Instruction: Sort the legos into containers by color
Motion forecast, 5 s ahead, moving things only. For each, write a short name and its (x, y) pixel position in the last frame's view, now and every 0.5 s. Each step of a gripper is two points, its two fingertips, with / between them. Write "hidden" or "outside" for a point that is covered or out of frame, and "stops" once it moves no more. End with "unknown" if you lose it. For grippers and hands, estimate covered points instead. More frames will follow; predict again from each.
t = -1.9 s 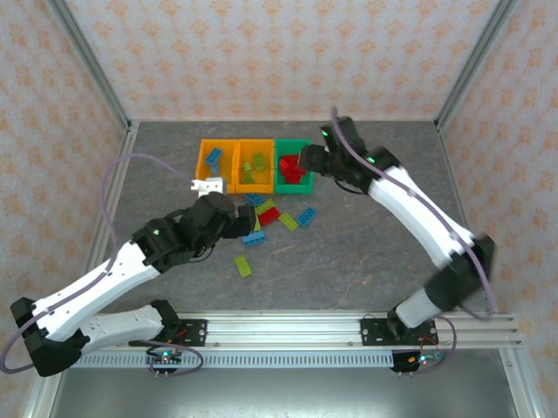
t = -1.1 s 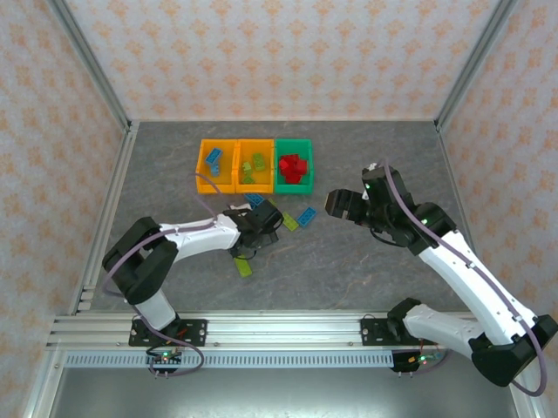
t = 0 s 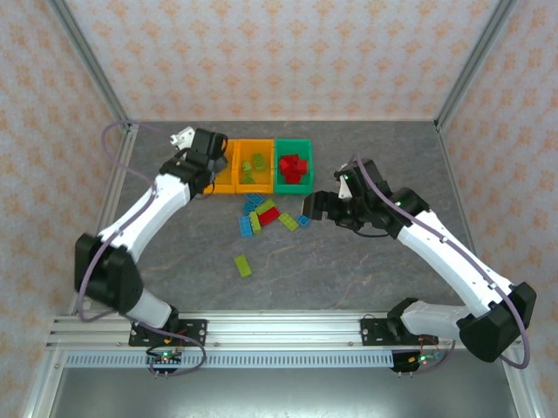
blue lego brick: (306, 217) (306, 217) (306, 217) (305, 218) (304, 212) (281, 201) (254, 189) (226, 177) (221, 175) stops
robot's left gripper: (196, 166)/(213, 155) (202, 145)/(225, 131) (188, 154)/(218, 150) (195, 200)/(225, 218) (204, 209)/(230, 231) (170, 200)/(206, 209) (166, 201)/(202, 209) (167, 201)/(203, 210) (203, 210)/(229, 228) stops
robot's right gripper: (306, 210)/(332, 216) (317, 207)/(344, 214) (308, 213)/(334, 224) (295, 217)/(316, 224) (306, 214)/(315, 218) (241, 169)/(250, 169) (213, 159)/(228, 157) (239, 169)/(257, 167) (284, 227)/(306, 221) (280, 228)/(295, 222) (285, 227)/(294, 225)

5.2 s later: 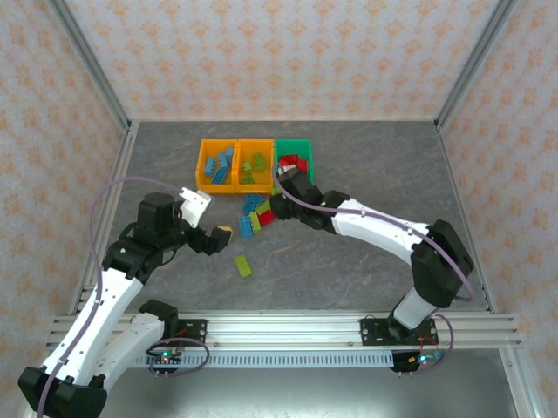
green lego brick: (277, 192) hidden (258, 176) stops
green lego brick: (242, 266) (242, 266) (242, 266) (242, 266) (242, 266) hidden hidden hidden (261, 167) stops
robot's left gripper: (202, 211)/(229, 229) (188, 207)/(219, 223) (166, 205)/(201, 211) (197, 222)/(225, 215) (223, 270)/(250, 262) (232, 271)/(246, 267) (243, 236)/(252, 234) (251, 159)/(261, 157) (235, 159)/(252, 156) (199, 200)/(218, 205) (202, 213)/(231, 224)
robot's right gripper: (276, 203)/(286, 200) (250, 157)/(265, 156) (262, 169)/(284, 166) (319, 207)/(348, 206) (326, 206)/(358, 208) (326, 210)/(358, 210) (290, 237)/(316, 228) (306, 220)/(334, 216) (296, 226)/(325, 223) (256, 227)/(275, 228) (252, 224)/(263, 225)

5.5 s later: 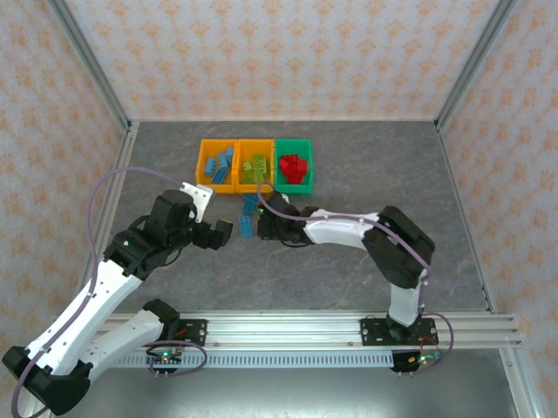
green lego brick: (260, 218) (256, 161) (257, 162) stops
blue lego brick: (245, 226) (245, 226) (245, 226) hidden hidden hidden hidden hidden (218, 166) stops
robot's left gripper: (194, 210)/(227, 223) (192, 211)/(224, 223) (188, 211)/(221, 222) (212, 223)/(242, 222) (232, 229)/(253, 225) (239, 229)/(249, 228) (213, 183)/(222, 180) (209, 154)/(225, 149) (214, 157)/(233, 160) (226, 221)/(244, 252) (230, 225)/(244, 260)
robot's right gripper: (262, 227)/(268, 228) (253, 165)/(259, 166) (244, 159)/(261, 159) (289, 177)/(307, 176) (306, 210)/(327, 210) (306, 209)/(326, 209) (304, 206)/(324, 208) (315, 204)/(335, 207) (296, 219)/(317, 227) (270, 218)/(291, 226) (286, 223)/(294, 226)

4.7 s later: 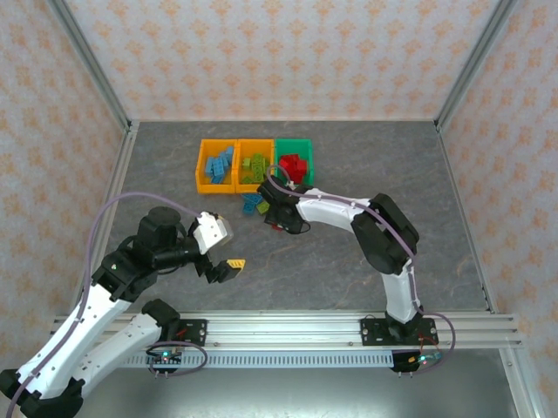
red lego brick: (282, 222) hidden (296, 172) stops
green lego brick: (267, 206) (267, 206) (267, 206) (267, 206) hidden hidden (267, 207) (264, 225) hidden hidden hidden
robot's left gripper: (229, 226)/(244, 260) (228, 225)/(243, 259) (215, 210)/(239, 238) (214, 204)/(242, 221) (252, 202)/(276, 213) (268, 198)/(286, 211) (267, 201)/(281, 213) (268, 219)/(275, 224) (259, 165)/(268, 167) (248, 148)/(266, 151) (219, 171)/(242, 184)
robot's right gripper: (274, 219)/(290, 224) (299, 227)/(307, 229) (298, 159)/(306, 162) (295, 160)/(313, 163) (324, 202)/(351, 204) (326, 208)/(353, 210) (328, 209)/(356, 211) (329, 207)/(357, 211) (329, 205)/(356, 211) (326, 204)/(353, 212) (258, 206)/(285, 211)

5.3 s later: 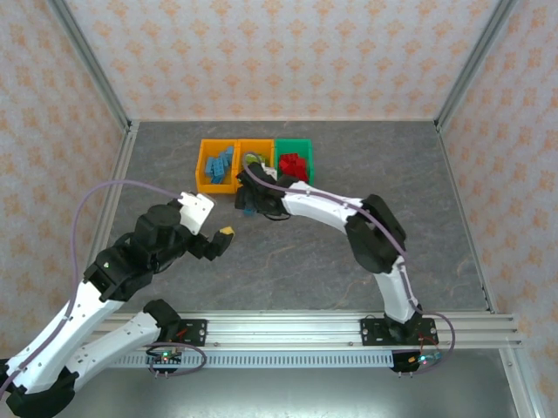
blue lego brick: (249, 208) hidden hidden hidden hidden (224, 159) (224, 159) (224, 159) hidden hidden (224, 159)
robot's left gripper: (198, 205)/(229, 227) (191, 208)/(223, 230) (176, 208)/(211, 227) (170, 207)/(206, 224) (172, 207)/(208, 223) (211, 209)/(243, 213) (235, 197)/(264, 199) (241, 194)/(264, 199) (242, 202)/(259, 205) (207, 151)/(226, 148) (201, 143)/(225, 138)
robot's right gripper: (243, 201)/(268, 205) (247, 207)/(259, 208) (242, 191)/(250, 191) (215, 162)/(227, 162) (217, 166)/(232, 165) (284, 176)/(309, 174) (323, 198)/(353, 199) (323, 200)/(354, 202) (320, 200)/(351, 202) (306, 204)/(336, 205) (310, 203)/(339, 206)

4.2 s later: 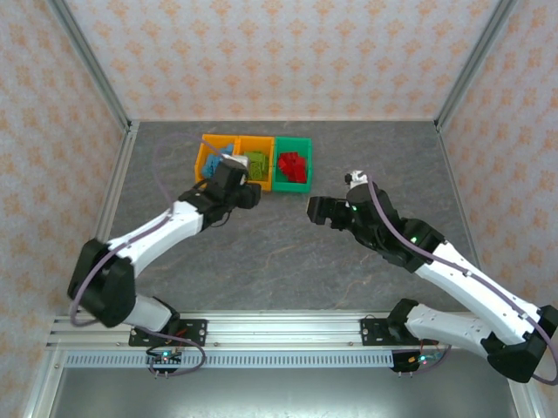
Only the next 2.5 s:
robot's left gripper: (235, 187)/(254, 189) (205, 150)/(223, 147) (197, 149)/(223, 144) (170, 186)/(204, 180) (164, 204)/(195, 201) (167, 198)/(197, 195)
robot's right gripper: (314, 201)/(345, 203) (307, 204)/(336, 206) (316, 200)/(347, 204) (388, 198)/(420, 213) (388, 200)/(416, 210) (385, 192)/(414, 202)

